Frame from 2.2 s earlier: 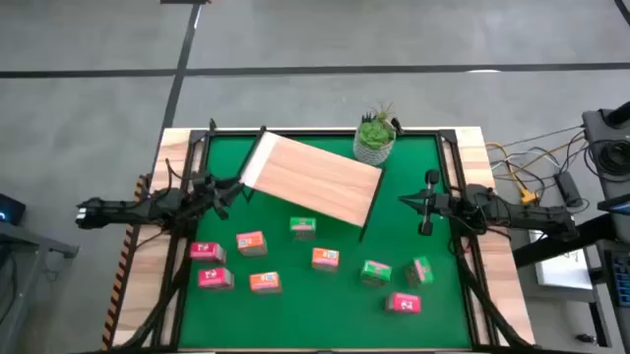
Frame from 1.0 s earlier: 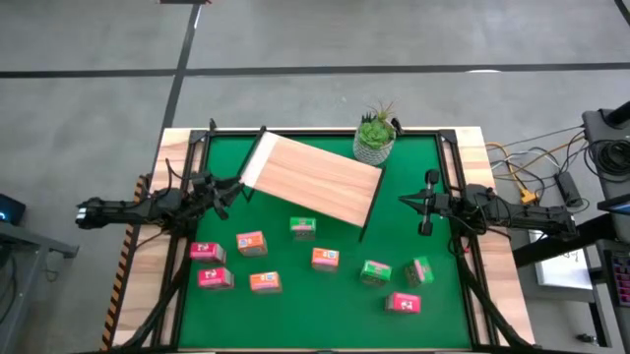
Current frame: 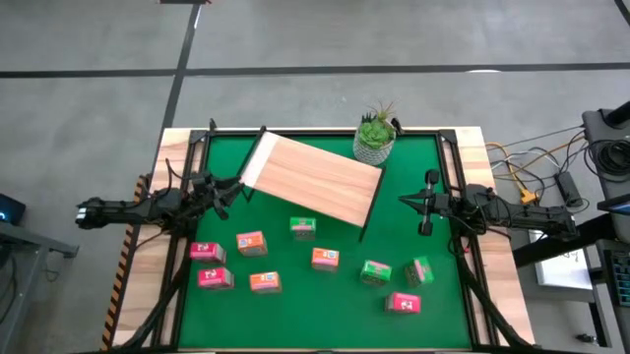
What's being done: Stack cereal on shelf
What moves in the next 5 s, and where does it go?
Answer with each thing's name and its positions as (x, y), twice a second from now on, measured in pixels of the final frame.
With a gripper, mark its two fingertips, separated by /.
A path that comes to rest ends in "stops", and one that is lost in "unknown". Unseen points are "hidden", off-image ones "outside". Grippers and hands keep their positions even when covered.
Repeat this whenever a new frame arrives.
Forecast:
robot's left gripper: (241, 178)/(243, 184) (236, 179)/(234, 186) (237, 185)/(234, 193) (242, 184)/(241, 193) (235, 178)/(233, 187) stops
robot's right gripper: (393, 202)/(393, 202) (397, 195)/(397, 194) (407, 183)/(407, 183) (405, 183)/(405, 183) (391, 187)/(391, 187) (372, 196)/(372, 196) (373, 253)/(373, 253) (376, 263)/(376, 263) (374, 263)/(374, 263) (366, 267)/(366, 266) (375, 279)/(377, 265)

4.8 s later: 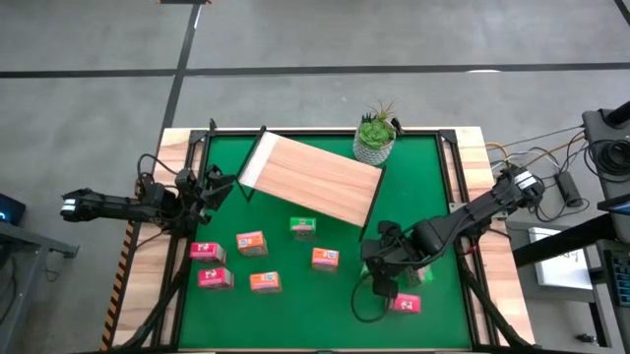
robot's right gripper: (371, 268)/(372, 261) (377, 278)/(380, 261) (378, 278)/(382, 262) (378, 282)/(381, 266) stops

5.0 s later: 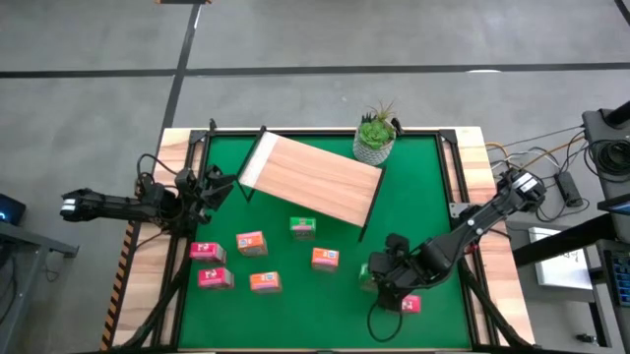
green cereal box: (374, 278) (355, 276) (333, 216) (325, 168) (304, 154) (294, 151) stops
robot's left gripper: (235, 177)/(232, 185) (235, 177)/(232, 185) (235, 177)/(232, 185) (235, 177)/(232, 185) (233, 176)/(230, 184) (233, 175)/(230, 184) (233, 175)/(230, 184) (224, 175)/(220, 185) (217, 175)/(212, 186) (232, 164)/(234, 171) (232, 168)/(232, 168)
robot's right gripper: (374, 281)/(376, 269) (355, 273)/(356, 259) (333, 209)/(336, 196) (326, 163)/(332, 151) (300, 152)/(305, 141) (293, 147)/(298, 136) (291, 153)/(298, 136) (292, 171)/(295, 157) (296, 199)/(296, 195) (303, 192)/(303, 192) (301, 175)/(301, 175)

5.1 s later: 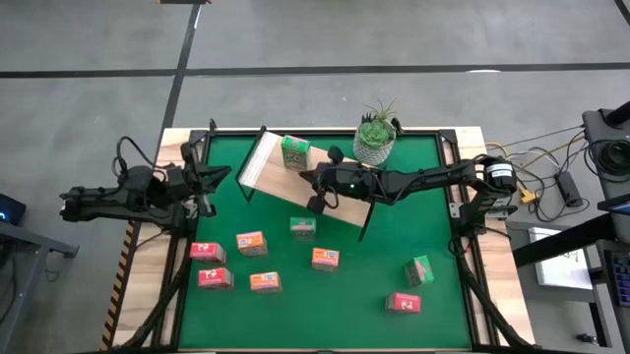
robot's right gripper: (299, 172)/(299, 172) (301, 157)/(301, 157) (301, 165)/(301, 165) (313, 154)/(313, 154) (302, 164)/(302, 164) (292, 178)/(292, 178) (279, 172)/(279, 172) (278, 168)/(278, 168) (282, 163)/(282, 163) (286, 155)/(286, 155) (288, 151)/(288, 151)

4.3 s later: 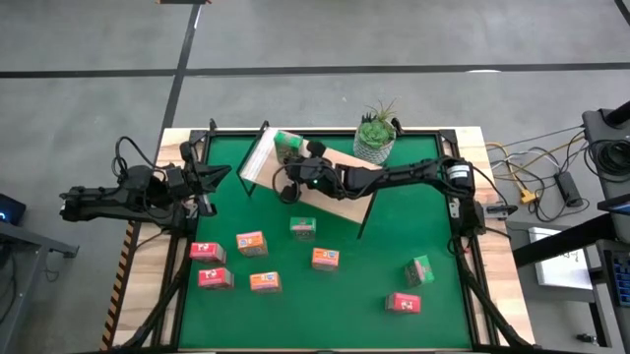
green cereal box: (288, 148) (290, 145) (292, 142) (293, 139) (291, 139) (290, 139) (290, 139) (291, 137) stops
robot's right gripper: (285, 159)/(285, 159) (288, 151)/(288, 151) (286, 157)/(286, 157) (306, 158)/(306, 158) (304, 148)/(304, 148) (286, 166)/(286, 166) (284, 152)/(284, 152) (288, 150)/(288, 150) (290, 145)/(290, 145) (290, 146)/(290, 146) (291, 176)/(291, 176)

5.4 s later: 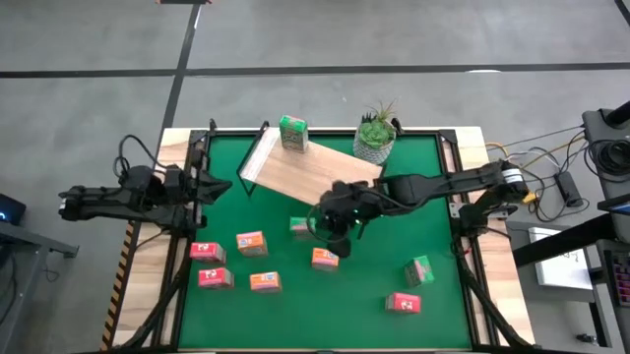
robot's left gripper: (233, 184)/(233, 184) (239, 193)/(239, 193) (248, 219)/(248, 219) (251, 224)/(251, 224) stops
robot's right gripper: (317, 231)/(317, 231) (372, 288)/(372, 288) (390, 300)/(390, 300) (393, 304)/(394, 291) (406, 318)/(410, 297) (406, 318)/(409, 298) (408, 313)/(411, 295) (409, 312)/(412, 294) (405, 313)/(408, 295) (404, 312)/(407, 298) (403, 312)/(406, 301)

